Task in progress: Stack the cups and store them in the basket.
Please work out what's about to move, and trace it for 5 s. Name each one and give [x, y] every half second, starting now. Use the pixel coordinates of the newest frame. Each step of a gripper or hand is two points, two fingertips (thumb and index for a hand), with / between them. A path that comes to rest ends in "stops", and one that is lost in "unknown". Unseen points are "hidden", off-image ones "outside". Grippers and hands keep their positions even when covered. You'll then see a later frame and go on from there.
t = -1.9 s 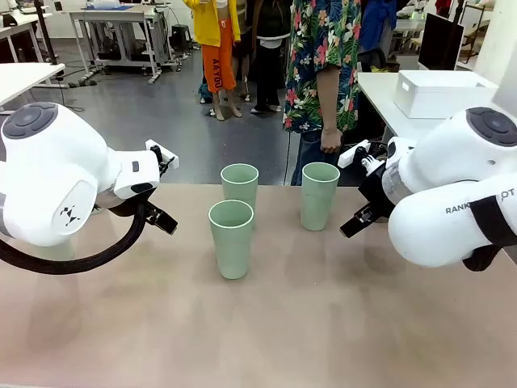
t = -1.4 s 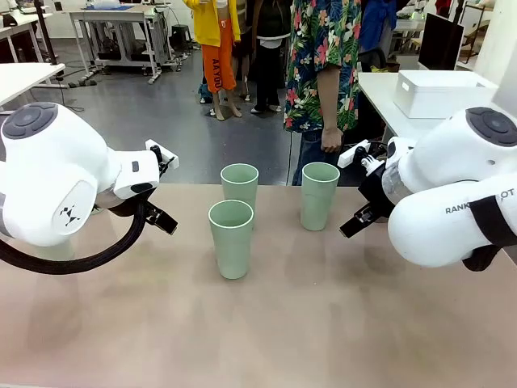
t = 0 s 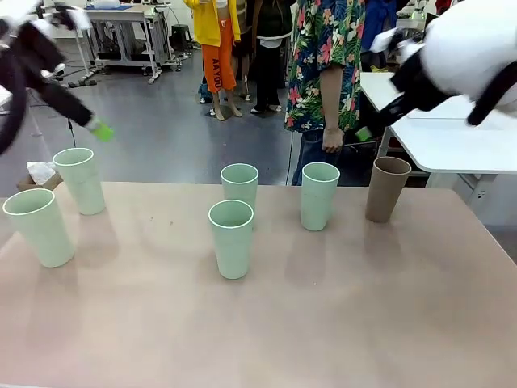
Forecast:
hand on the left: [342, 147]/[337, 151] [342, 147]/[337, 151] [342, 147]/[337, 151] [343, 147]/[338, 151] [343, 147]/[338, 151] [343, 146]/[338, 150] [321, 147]/[315, 150] [299, 148]/[292, 150] [269, 154]/[263, 157] [235, 163]/[229, 165] [222, 166]/[216, 169]
robot's left gripper: [115, 140]/[102, 128] [21, 135]/[29, 120] outside/[6, 123] stops
robot's right gripper: [379, 125]/[355, 139] [454, 113]/[440, 128] [508, 120]/[503, 138] outside/[515, 142] [515, 128]/[511, 145] stops

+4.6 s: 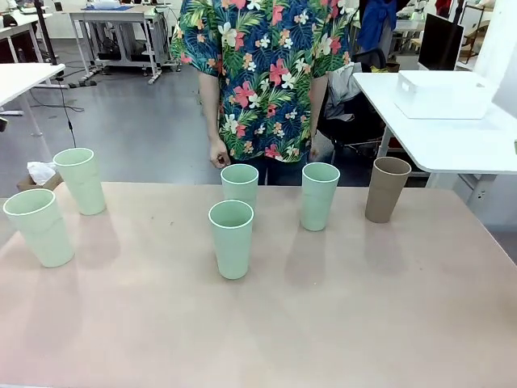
hand on the left: [229, 164]/[222, 167] [221, 167]/[215, 170] [223, 168]/[217, 172] [219, 169]/[214, 174] [218, 170]/[213, 174] [221, 170]/[216, 174] [224, 169]/[220, 174] [225, 168]/[221, 173] stops
robot's left gripper: outside/[5, 126] outside/[5, 126] outside/[5, 126] outside/[5, 126] outside/[5, 126] outside/[5, 126] outside/[5, 124] outside outside outside outside
robot's right gripper: outside/[514, 146] outside/[514, 146] outside/[514, 146] outside/[514, 146] outside/[514, 146] outside/[514, 146] [492, 118]/[486, 130] [443, 124]/[442, 133] [438, 144]/[441, 156] [439, 145]/[441, 157] [416, 165]/[421, 178]

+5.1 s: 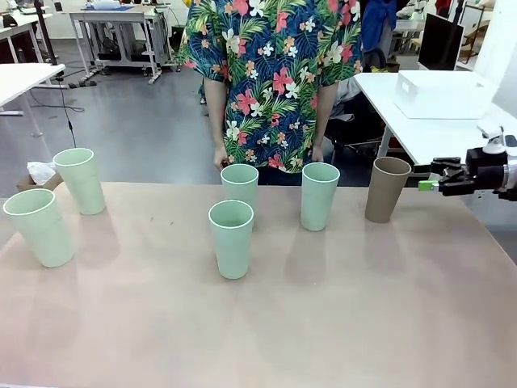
robot's left gripper: outside outside outside outside/[9, 202] outside/[22, 204] outside/[26, 205] [14, 232]/[35, 209] [20, 233]/[40, 210] [28, 235]/[47, 211] [28, 237]/[48, 214] [24, 240]/[47, 216]
robot's right gripper: [413, 170]/[417, 184] [407, 177]/[414, 194] [403, 182]/[410, 198] [404, 182]/[412, 199] [404, 183]/[412, 199] [403, 184]/[411, 200] [397, 184]/[402, 199] [396, 183]/[401, 198] [393, 184]/[398, 199] [390, 184]/[395, 199] [387, 184]/[391, 199]

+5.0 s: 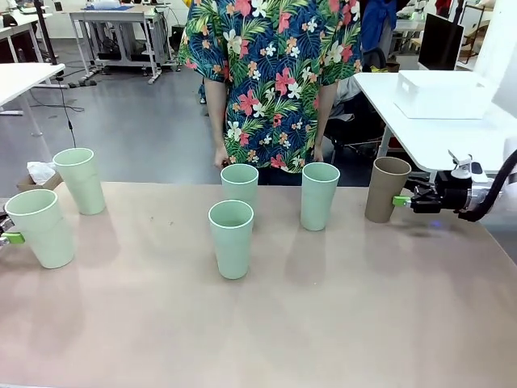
robot's left gripper: [24, 240]/[47, 216] [27, 241]/[50, 217] [28, 238]/[50, 214] [29, 238]/[51, 214] [31, 239]/[52, 215] [31, 239]/[53, 215] [34, 242]/[55, 218] [43, 246]/[64, 222] [46, 248]/[66, 224] stops
robot's right gripper: [387, 184]/[391, 199] [385, 185]/[389, 200] [381, 184]/[385, 198] [376, 185]/[380, 199] [373, 186]/[377, 201] [371, 187]/[374, 202] [368, 188]/[371, 203] [367, 189]/[370, 203] [365, 189]/[368, 203] [366, 187]/[369, 201] [367, 185]/[370, 198]

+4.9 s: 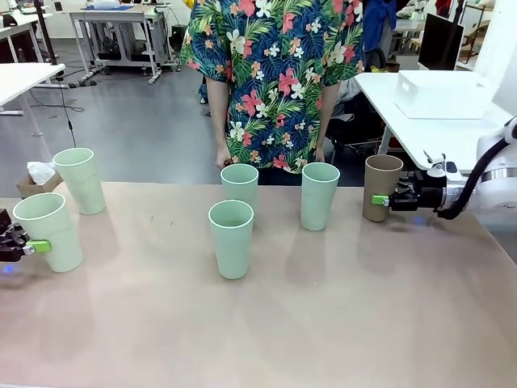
light green plastic cup: [50, 231] [50, 231] [48, 233] [49, 232] [50, 231] [51, 231] [51, 231] [50, 229] [50, 209] [57, 187] [85, 193]
brown plastic cup: [380, 188] [380, 187] [380, 186] [380, 185] [379, 185] [379, 184] [380, 185] [380, 183] [397, 169] [422, 157] [427, 179]
robot's left gripper: [50, 247]/[69, 224] [48, 246]/[68, 222] [44, 243]/[65, 220] [48, 246]/[68, 223] [56, 245]/[71, 226] [64, 238]/[70, 231] [54, 246]/[71, 225] [54, 246]/[71, 225] [49, 221]/[65, 200] [64, 201]/[81, 181] [92, 209]/[107, 186]
robot's right gripper: [367, 185]/[370, 199] [367, 184]/[370, 197] [367, 182]/[370, 194] [366, 183]/[369, 195] [364, 183]/[367, 194] [362, 185]/[364, 192] [364, 185]/[367, 195] [364, 185]/[367, 195] [377, 163]/[382, 175] [400, 155]/[408, 171] [402, 177]/[410, 194]

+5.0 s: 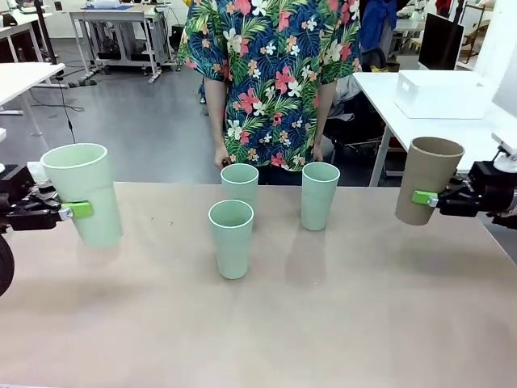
light green plastic cup: [85, 193] [103, 193] [120, 195] [131, 199] [127, 205] [124, 209] stops
brown plastic cup: [427, 179] [413, 196] [422, 198] [429, 202] stops
light green plastic cup: [240, 197] [240, 197] [240, 197] [240, 197] [240, 197] [240, 197] [240, 197] [240, 197] [240, 197] [240, 189] [210, 108]
light green plastic cup: [318, 196] [318, 196] [318, 196] [318, 196] [318, 196] [318, 196] [318, 196] [318, 196] [318, 196] [322, 188] [359, 108]
hand on the left: [229, 166]/[224, 169] [229, 166]/[224, 169] [229, 166]/[224, 169] [229, 166]/[224, 169] [229, 166]/[224, 169] [229, 166]/[224, 169] [229, 166]/[224, 169] [223, 168]/[220, 173] [232, 164]/[211, 179] [251, 151]/[210, 182] [230, 84]/[188, 111]
hand on the right: [313, 161]/[317, 165] [313, 161]/[317, 165] [314, 161]/[318, 165] [314, 161]/[318, 165] [314, 161]/[318, 165] [314, 161]/[318, 165] [314, 161]/[318, 165] [320, 164]/[326, 170] [317, 161]/[343, 177] [313, 146]/[355, 178] [373, 58]/[390, 97]
robot's left gripper: [92, 209]/[107, 186] [111, 210]/[126, 186] [126, 210]/[138, 186] [139, 216]/[151, 192] [133, 226]/[143, 201] stops
robot's right gripper: [402, 177]/[410, 194] [389, 193]/[396, 211] [393, 195]/[399, 212] [403, 199]/[410, 218] [401, 201]/[409, 222] stops

